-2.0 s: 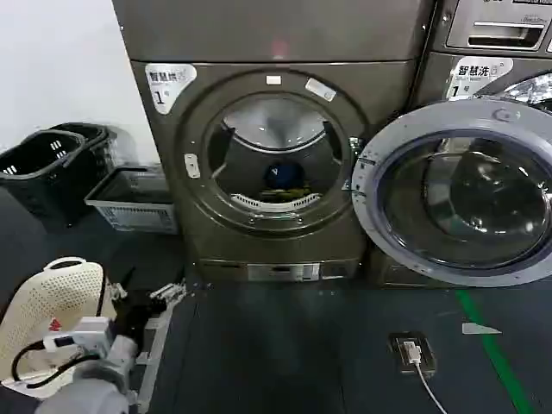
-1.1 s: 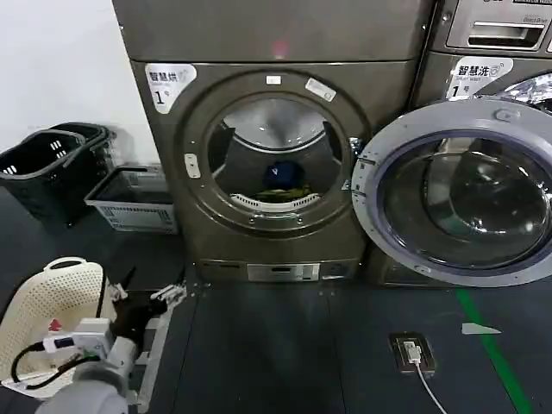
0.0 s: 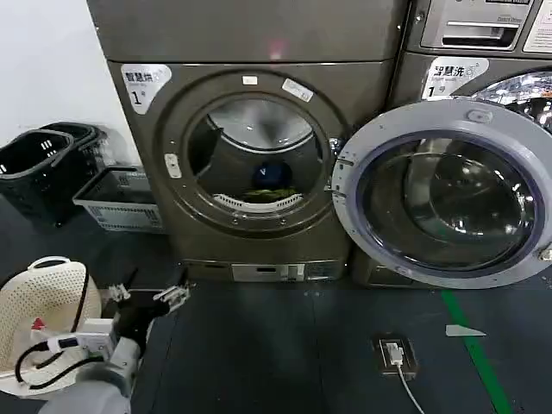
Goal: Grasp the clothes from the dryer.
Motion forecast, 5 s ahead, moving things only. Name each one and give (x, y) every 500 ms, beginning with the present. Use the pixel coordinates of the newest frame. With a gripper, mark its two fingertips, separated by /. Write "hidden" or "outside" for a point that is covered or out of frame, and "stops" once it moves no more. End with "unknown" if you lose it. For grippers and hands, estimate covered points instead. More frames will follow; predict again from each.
yellow garment: (268, 195) (260, 195) (254, 195) (248, 195) (247, 195) (245, 200) (247, 210) (248, 219) (243, 229) (241, 241) (241, 254)

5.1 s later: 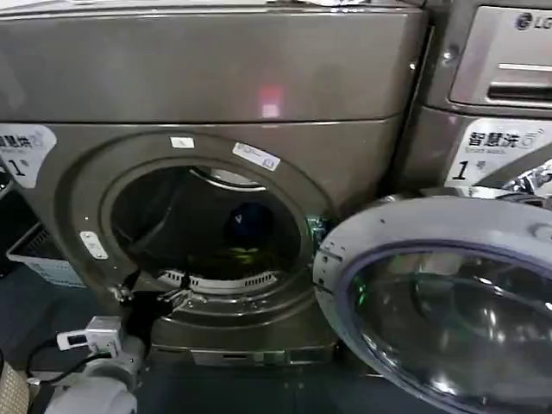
yellow garment: (241, 257) (240, 273) (239, 285) (240, 283) (240, 283) (240, 283) (240, 283) (240, 283) (241, 283) (244, 282) (249, 280)
robot's left gripper: (154, 263)/(190, 264) (155, 264)/(190, 265) (163, 264)/(197, 265) (175, 253)/(206, 254) (189, 239)/(217, 248) (224, 236)/(235, 261) (240, 240)/(241, 268) (243, 243)/(239, 270) (245, 248)/(240, 274) (250, 256)/(246, 282) (251, 265)/(248, 292)

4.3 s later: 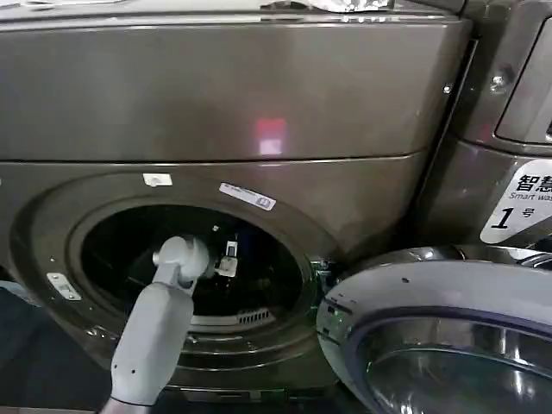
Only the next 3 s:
yellow garment: (242, 283) (247, 281) (252, 279) (257, 275) (255, 263) (228, 252) (216, 243)
robot's left gripper: (248, 252)/(244, 279) (251, 262)/(247, 288) (250, 281)/(250, 281) (253, 284)/(253, 284) (258, 264)/(258, 264) (247, 204)/(247, 204) (209, 175)/(209, 175)

